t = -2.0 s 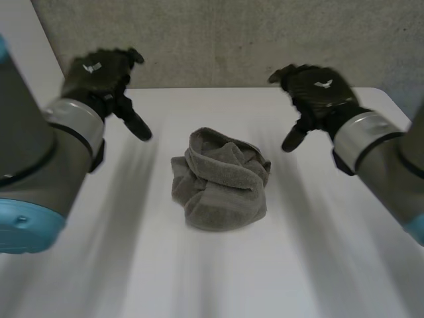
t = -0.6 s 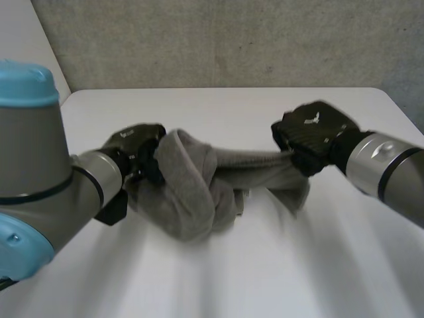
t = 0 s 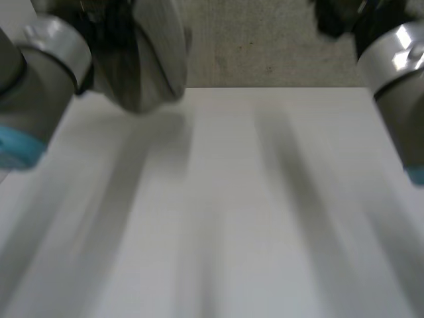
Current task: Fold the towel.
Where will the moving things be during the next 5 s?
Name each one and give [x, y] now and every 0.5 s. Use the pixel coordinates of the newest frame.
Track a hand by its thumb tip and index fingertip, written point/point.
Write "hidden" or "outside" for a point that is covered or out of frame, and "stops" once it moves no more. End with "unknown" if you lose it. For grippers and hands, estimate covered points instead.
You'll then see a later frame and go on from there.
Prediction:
grey towel: [138, 48] [131, 175] [131, 175] [146, 179] [219, 197] [234, 204] [235, 205] [237, 205] [222, 215] [202, 240] [208, 255]
left robot hand: [127, 41]/[131, 17] [158, 187]/[173, 153] [169, 195]/[184, 144] [160, 172]/[168, 147] [232, 170]/[239, 116] [178, 201]/[186, 139] [171, 232]/[190, 174] [188, 226]/[204, 194] [178, 230]/[194, 201] [166, 241]/[189, 191] [176, 218]/[202, 156]
right robot hand: [330, 34]/[318, 10] [280, 169]/[270, 147] [282, 204]/[258, 153] [287, 213]/[263, 162] [313, 191]/[292, 139] [325, 194]/[292, 141] [293, 221]/[266, 182] [304, 214]/[278, 170] [299, 196]/[279, 174] [287, 187]/[257, 152] [296, 179]/[269, 137]

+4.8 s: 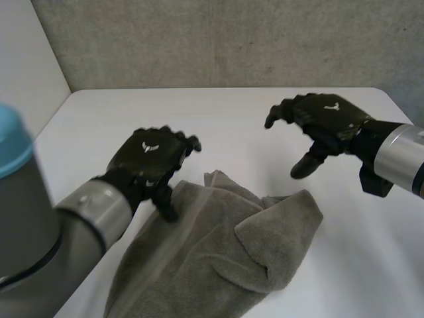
grey towel: [208, 255] [208, 255] [208, 255] [211, 218] [220, 89] [224, 157] [229, 177] [229, 178] [229, 180] [229, 180] [228, 173]
left robot hand: [172, 218]/[199, 149] [183, 219]/[206, 166] [194, 220]/[212, 184] [191, 186]/[204, 163] [146, 86]/[152, 61] [146, 205]/[158, 178] [140, 227]/[151, 201] [137, 211]/[151, 178] [135, 201]/[151, 162] [125, 218]/[138, 190] [111, 202]/[121, 178]
right robot hand: [295, 174]/[267, 127] [297, 187]/[272, 152] [300, 200]/[278, 177] [307, 176]/[289, 160] [325, 75]/[311, 51] [313, 196]/[294, 175] [325, 223]/[308, 202] [337, 220]/[322, 197] [339, 222]/[322, 197] [337, 226]/[321, 201] [344, 212]/[328, 187]

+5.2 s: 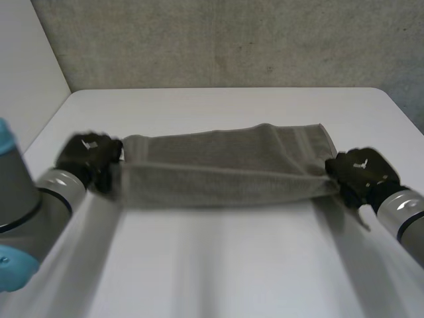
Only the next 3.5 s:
grey towel: [228, 169] [229, 174] [229, 174] [230, 167] [233, 169] [238, 187] [237, 183] [235, 178]
left robot hand: [104, 190]/[115, 166] [93, 189]/[101, 167] [93, 189]/[101, 167] [87, 184]/[95, 161] [77, 189]/[86, 163] [82, 199]/[92, 168] [109, 182]/[115, 139] [136, 165]/[139, 111]
right robot hand: [348, 202]/[333, 178] [338, 222]/[322, 200] [347, 223]/[333, 205] [368, 199]/[354, 178] [400, 182]/[377, 156] [395, 206]/[362, 176] [362, 183]/[334, 150] [330, 160]/[305, 124]

